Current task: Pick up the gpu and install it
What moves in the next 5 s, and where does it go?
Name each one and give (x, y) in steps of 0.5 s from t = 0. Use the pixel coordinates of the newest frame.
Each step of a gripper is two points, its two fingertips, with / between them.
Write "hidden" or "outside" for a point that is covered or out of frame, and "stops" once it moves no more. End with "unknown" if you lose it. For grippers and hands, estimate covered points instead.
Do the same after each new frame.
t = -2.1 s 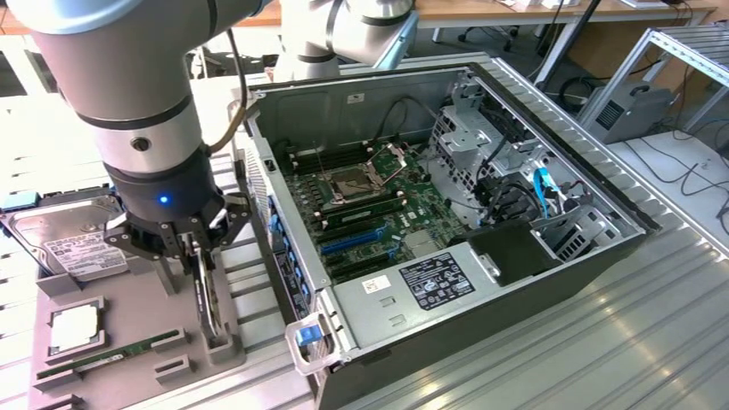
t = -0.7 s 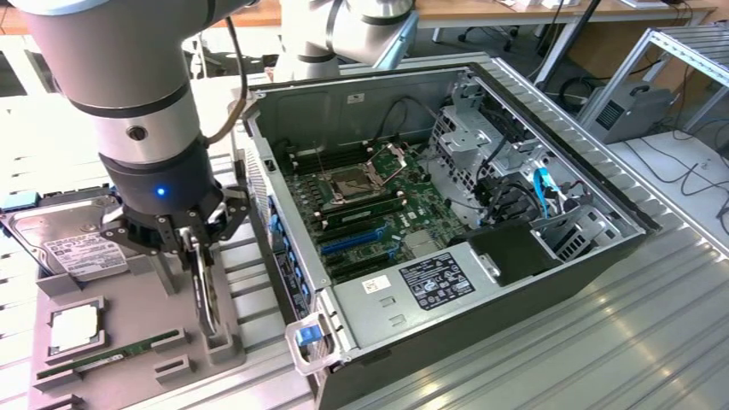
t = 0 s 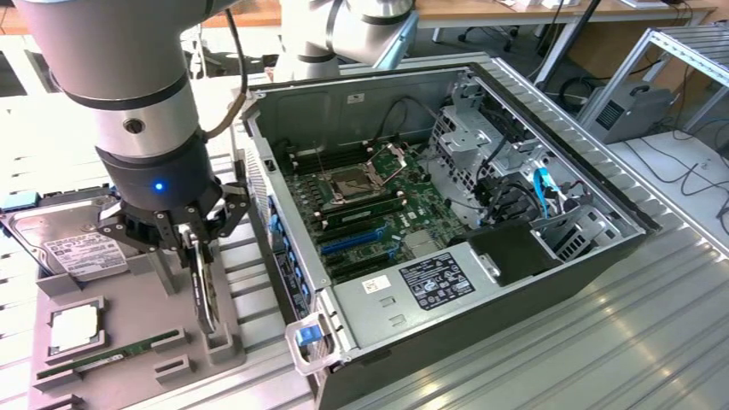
graphics card: (202, 282) (201, 281) (200, 280) (199, 278) (199, 276) (198, 275) (197, 273) (196, 271) (196, 270) stops
gripper: (207, 254)/(190, 258) (207, 253)/(190, 256) (206, 251)/(189, 255) (206, 250)/(189, 254) (205, 249)/(188, 252) (205, 247)/(188, 251) (204, 245)/(187, 249) (204, 244)/(186, 248) (204, 242)/(186, 246) stops

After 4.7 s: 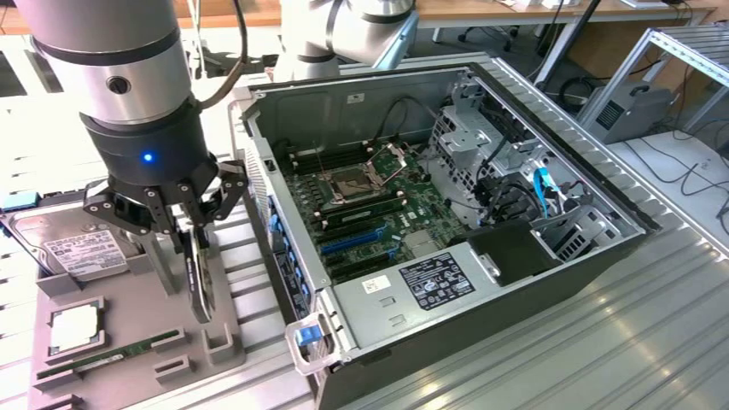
graphics card: (195, 268) (194, 265) (193, 262) (193, 261) (192, 259) (191, 257) (190, 255) (190, 252) (189, 250) stops
gripper: (202, 239)/(185, 243) (202, 237)/(184, 241) (201, 235)/(183, 239) (201, 233)/(182, 237) (200, 231)/(181, 235) (199, 229)/(181, 233) (199, 227)/(180, 231) (198, 225)/(179, 229) (198, 223)/(178, 227) stops

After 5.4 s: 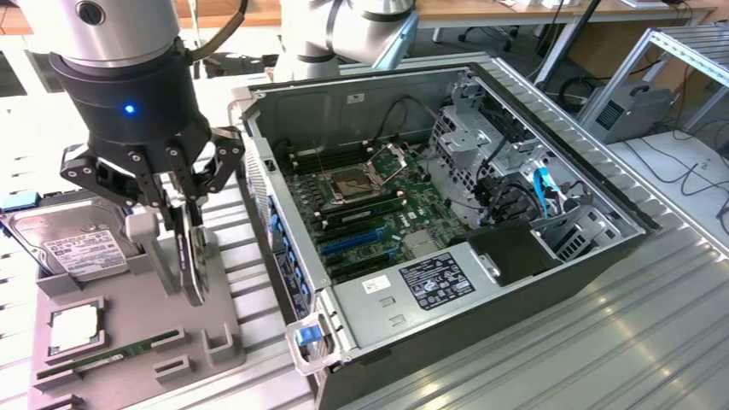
graphics card: (187, 244) (185, 238) (183, 232) (181, 227) (179, 221) (178, 215) (176, 210) (175, 205) (174, 201) (173, 197) (172, 194)
gripper: (195, 217)/(176, 221) (194, 214)/(175, 217) (193, 210)/(173, 214) (191, 202)/(170, 205) (189, 195)/(167, 199) (187, 191)/(166, 194) (186, 187)/(164, 191) (185, 184)/(163, 188) (184, 181)/(162, 184) (183, 177)/(160, 180) (182, 174)/(159, 177)

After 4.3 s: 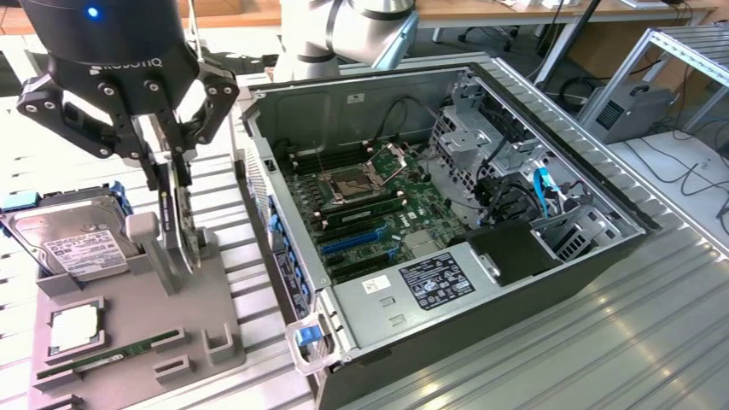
graphics card: (173, 198) (172, 195) (171, 192) (170, 189) (169, 186) (169, 183) (167, 180) (166, 176) (165, 172) stops
gripper: (183, 178)/(161, 182) (182, 175)/(160, 179) (181, 172)/(158, 176) (180, 169)/(157, 172) (179, 166)/(156, 169) (178, 162)/(154, 165) (177, 158)/(153, 161) (175, 153)/(151, 157) (175, 150)/(150, 154) stops

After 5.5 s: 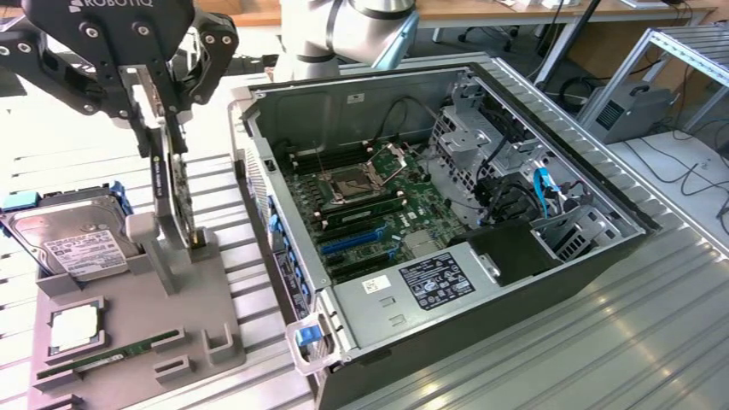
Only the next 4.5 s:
graphics card: (167, 166) (181, 164) (194, 162) (207, 159) (219, 157) (231, 155) (242, 153) (253, 152) (263, 151) (272, 149)
gripper: (180, 145)/(155, 149) (195, 143)/(171, 146) (208, 141)/(185, 144) (219, 139)/(196, 142) (230, 137)/(207, 140) (241, 135)/(219, 138) (250, 134)/(229, 136) (259, 132)/(238, 135) (269, 130)/(248, 133) (279, 129)/(258, 132)

